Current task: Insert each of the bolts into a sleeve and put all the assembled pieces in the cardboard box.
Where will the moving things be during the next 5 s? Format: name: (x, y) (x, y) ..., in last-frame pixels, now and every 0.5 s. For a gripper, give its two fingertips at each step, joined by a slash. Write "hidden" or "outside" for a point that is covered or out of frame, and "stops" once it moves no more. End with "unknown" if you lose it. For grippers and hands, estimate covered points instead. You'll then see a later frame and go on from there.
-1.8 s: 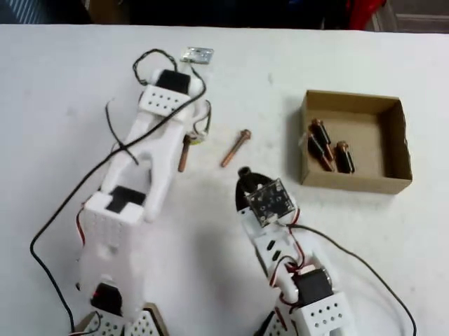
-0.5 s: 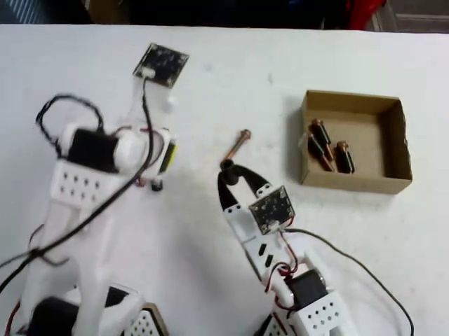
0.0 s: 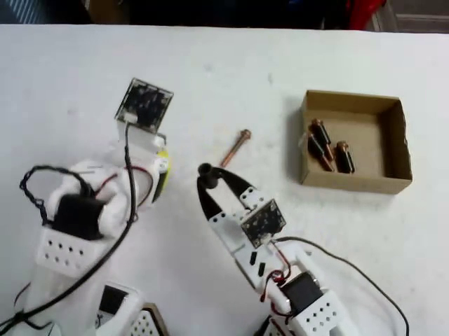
copper bolt: hidden (147, 134) (156, 119) (179, 120) (185, 120) (186, 122) (191, 128) (198, 145) (208, 162) (220, 170) (230, 175)
black sleeve: (208, 176) (198, 178) (199, 177) (203, 174) (203, 174) (204, 174) (205, 174) (207, 173) (213, 171) (220, 171) (229, 174)
left gripper: (145, 149)/(155, 151) (144, 130)/(156, 131) (152, 115)/(166, 115) (177, 118)/(191, 117) (182, 118)/(197, 117) (184, 119)/(198, 118) (188, 124)/(202, 124) (195, 141)/(209, 140) (199, 155)/(222, 160) (197, 150)/(233, 161) (174, 139)/(200, 145)
right gripper: (200, 178)/(214, 169) (189, 181)/(203, 171) (190, 180)/(205, 170) (194, 177)/(209, 168) (195, 177)/(209, 168) (196, 177)/(210, 168) (197, 176)/(211, 167) (199, 176)/(214, 167) (205, 172)/(220, 165) (212, 171)/(228, 165) (221, 174)/(236, 168)

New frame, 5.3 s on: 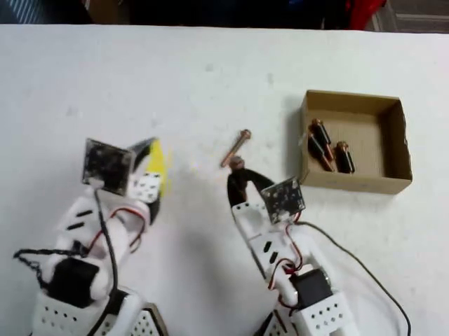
copper bolt: (239, 177) (263, 179) hidden hidden hidden hidden hidden hidden (354, 153) stops
black sleeve: (239, 176) (263, 179) hidden hidden hidden hidden hidden hidden (356, 146) stops
copper bolt with black sleeve: (345, 158) (345, 158) hidden hidden hidden hidden hidden hidden (364, 162) stops
left gripper: (152, 139)/(158, 141) (137, 176)/(143, 178) (132, 196)/(139, 198) (134, 204)/(140, 207) (135, 207)/(141, 209) (135, 210)/(142, 212) (133, 211)/(140, 213) (120, 208)/(126, 209) (100, 212)/(107, 211) (88, 214)/(94, 213) (74, 215)/(80, 213)
right gripper: (231, 176)/(246, 170) (254, 178)/(269, 173) (290, 165)/(305, 161) (336, 141)/(350, 141) (341, 143)/(355, 144) (346, 145)/(361, 147) (340, 144)/(364, 147) (311, 124)/(335, 123) (241, 136)/(264, 127) (198, 149)/(218, 139) (167, 159)/(187, 148)

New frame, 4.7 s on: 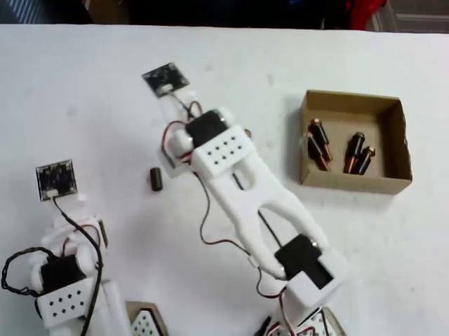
black sleeve: (156, 179) (156, 179) (156, 179) (156, 179) (156, 179) (157, 179) (156, 179) (158, 179) (170, 181) (183, 148) hidden
left gripper: (83, 215)/(89, 213) (68, 216)/(74, 213) (67, 213)/(73, 211) (63, 213)/(69, 211) (63, 213)/(69, 211) (63, 214)/(70, 212) (65, 214)/(71, 212) (65, 214)/(71, 212) (65, 214)/(71, 212) (65, 214)/(71, 212) (73, 213)/(79, 211)
right gripper: (180, 155)/(200, 144) (159, 162)/(178, 150) (149, 163)/(168, 153) (147, 176)/(166, 166) (146, 183)/(165, 174) (148, 181)/(166, 176) (149, 181)/(165, 176) (152, 181)/(164, 176) (163, 183)/(175, 177) (177, 149)/(189, 144) (222, 144)/(237, 138)

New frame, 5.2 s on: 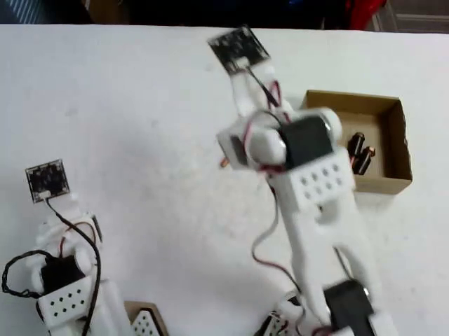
black sleeve: hidden hidden (261, 189) (266, 192) (272, 195) (288, 193) (297, 191) stops
left gripper: (76, 211)/(83, 210) (93, 207)/(100, 207) (110, 203)/(117, 205) (128, 189)/(134, 192) (154, 170)/(161, 174) (185, 154)/(194, 159) (209, 142)/(221, 149) (222, 137)/(237, 146) (229, 137)/(245, 146) (230, 142)/(246, 152) (231, 144)/(247, 154)
right gripper: (249, 146)/(264, 141) (251, 165)/(265, 159) (252, 184)/(267, 177) (258, 193)/(272, 187) (264, 195)/(278, 190) (280, 192)/(295, 189) (289, 189)/(305, 188) stops

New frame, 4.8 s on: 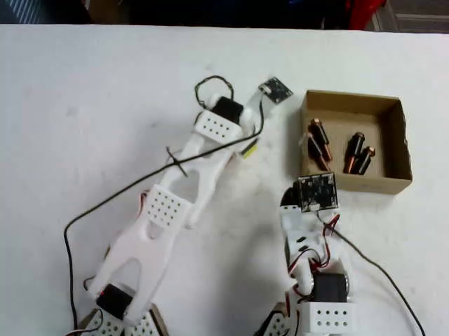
black sleeve: (297, 191) (297, 191) (297, 191) (297, 191) (297, 191) (281, 193) (258, 199) (224, 202) (220, 189) (218, 181) (221, 179)
copper bolt: (236, 148) (236, 148) hidden hidden hidden hidden hidden hidden hidden (158, 128) (183, 128)
left gripper: (231, 144)/(246, 155) (232, 144)/(247, 153) (233, 145)/(241, 150) (232, 138)/(239, 143) (219, 136)/(227, 141) (191, 158)/(200, 164) (150, 167)/(161, 171) (130, 166)/(142, 169) (139, 141)/(151, 144) (154, 126)/(166, 128) (179, 127)/(192, 129)
right gripper: (290, 189)/(305, 188) (290, 189)/(305, 188) (290, 189)/(305, 188) (290, 189)/(305, 188) (290, 189)/(305, 188) (272, 192)/(288, 188) (249, 197)/(264, 192) (215, 201)/(229, 192) (211, 189)/(225, 180) (210, 180)/(224, 171) (213, 178)/(227, 169)

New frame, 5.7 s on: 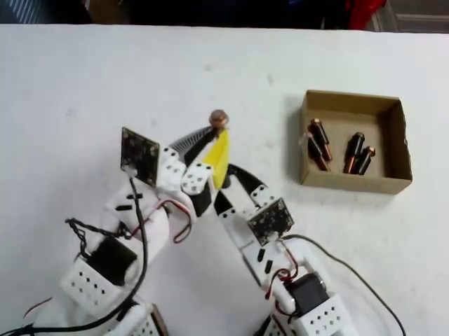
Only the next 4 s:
black sleeve: (224, 176) (228, 171) (232, 166) (233, 165) (233, 166) (233, 167) (235, 168) (238, 169) (241, 169)
copper bolt: (217, 129) (218, 128) (220, 128) (225, 144) (232, 159) (234, 164) (236, 167) (239, 169) (241, 170)
left gripper: (213, 128)/(227, 129) (215, 127)/(228, 128) (216, 127)/(230, 128) (221, 142)/(235, 143) (225, 153)/(246, 157) (209, 140)/(229, 146) (181, 118)/(191, 121) (136, 130)/(143, 133) (103, 152)/(111, 155)
right gripper: (217, 175)/(232, 167) (220, 169)/(235, 161) (224, 164)/(238, 156) (225, 164)/(240, 155) (225, 164)/(241, 156) (226, 165)/(242, 157) (226, 165)/(243, 157) (229, 166)/(246, 158) (232, 166)/(248, 158)

